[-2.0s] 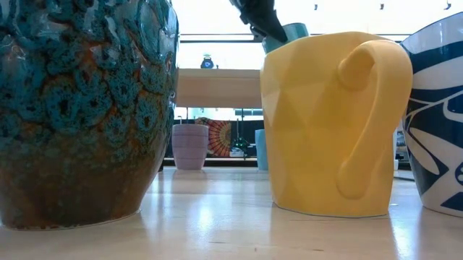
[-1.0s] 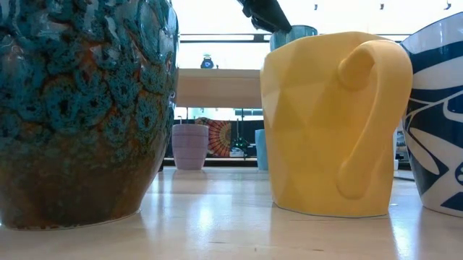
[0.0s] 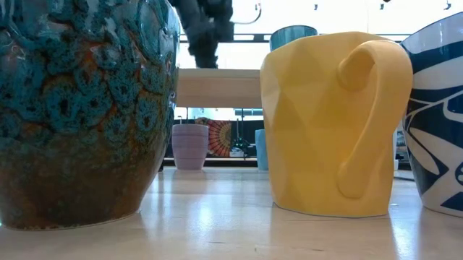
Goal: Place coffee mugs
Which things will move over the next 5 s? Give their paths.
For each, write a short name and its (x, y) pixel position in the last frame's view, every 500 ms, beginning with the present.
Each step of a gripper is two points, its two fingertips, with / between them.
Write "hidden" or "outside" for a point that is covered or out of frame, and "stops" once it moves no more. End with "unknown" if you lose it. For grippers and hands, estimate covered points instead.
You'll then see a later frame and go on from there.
left gripper: (210, 78)/(206, 79) (195, 110)/(192, 108) (191, 114)/(188, 113) (197, 114)/(194, 111) (197, 113)/(199, 110) (196, 110)/(204, 110) (194, 106)/(208, 110) (198, 114)/(199, 112) (195, 123)/(195, 123) (194, 128)/(193, 128) (193, 129)/(192, 129)
right gripper: outside outside outside (391, 2)/(395, 2) (394, 13)/(398, 12) (385, 15)/(388, 16) (372, 15)/(374, 18) (367, 11)/(369, 15) stops

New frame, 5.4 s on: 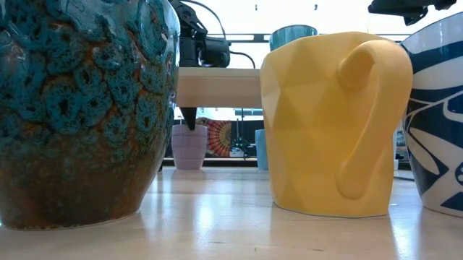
lilac ribbed mug: (189, 147) (188, 142) (188, 137) (194, 119) (218, 72) (235, 46) (235, 45) (237, 55) (242, 57) (244, 56) (247, 57)
left gripper: (192, 130)/(192, 129) (191, 125)/(191, 125) (190, 120)/(190, 120) (193, 100)/(192, 100) (215, 53)/(216, 52) (216, 32)/(220, 30) (213, 32)/(218, 31) (217, 42)/(221, 40) (223, 45)/(227, 44) (225, 44)/(230, 43) (231, 40)/(242, 39)
right gripper: (368, 7)/(370, 12) (368, 5)/(369, 9) (367, 3)/(368, 7) (401, 14)/(404, 12) (400, 11)/(404, 10) (399, 6)/(402, 6) stops

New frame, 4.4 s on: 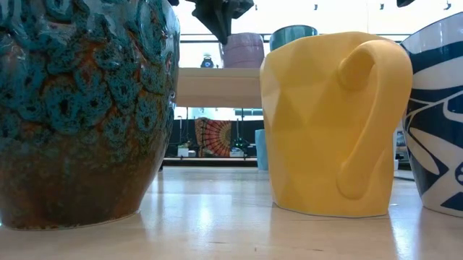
left gripper: (224, 45)/(227, 43) (230, 41)/(239, 40) (237, 31)/(245, 32) (228, 24)/(234, 26) (211, 36)/(215, 37) (197, 51)/(200, 51) (195, 54)/(198, 53) (176, 33)/(181, 32) (180, 26)/(183, 23) stops

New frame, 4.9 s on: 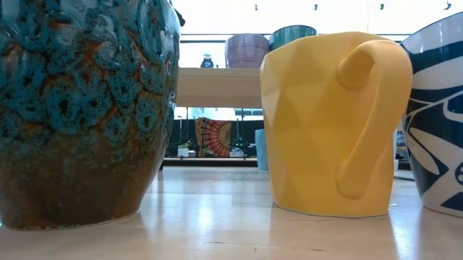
purple wavy mug: hidden hidden hidden hidden hidden hidden hidden hidden (349, 16) (359, 20) (374, 26)
right gripper: outside outside outside (436, 21)/(442, 19) (436, 37)/(443, 36) (441, 41)/(448, 40) outside outside outside outside (381, 3)/(376, 1)

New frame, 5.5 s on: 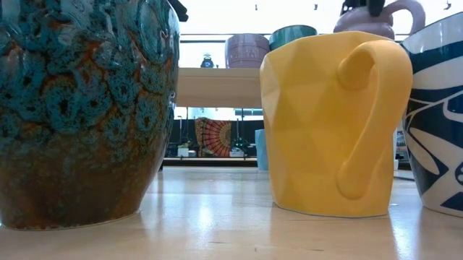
left gripper: (184, 21)/(187, 17) (184, 21)/(187, 17) (191, 32)/(194, 25) (211, 55)/(215, 48) (223, 71)/(230, 64) (232, 84)/(243, 79) (235, 97)/(249, 92) (241, 112)/(252, 107) (246, 118)/(253, 113) (249, 117)/(252, 112) (254, 123)/(260, 116)
right gripper: (375, 16)/(371, 14) (362, 13)/(364, 11) (352, 9)/(356, 6) outside outside outside outside (389, 6)/(395, 4) outside outside outside

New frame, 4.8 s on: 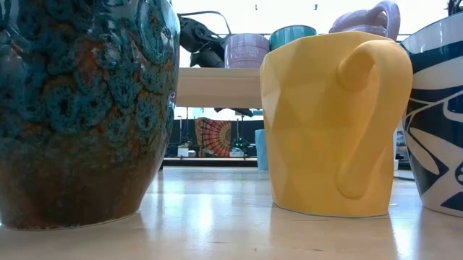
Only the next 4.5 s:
left gripper: (252, 116)/(255, 110) (257, 134)/(267, 126) (259, 138)/(268, 131) (258, 142)/(269, 132) (259, 143)/(269, 133) (259, 143)/(266, 133) (252, 133)/(260, 124) (243, 120)/(254, 112) (238, 112)/(251, 104) (251, 120)/(261, 113)

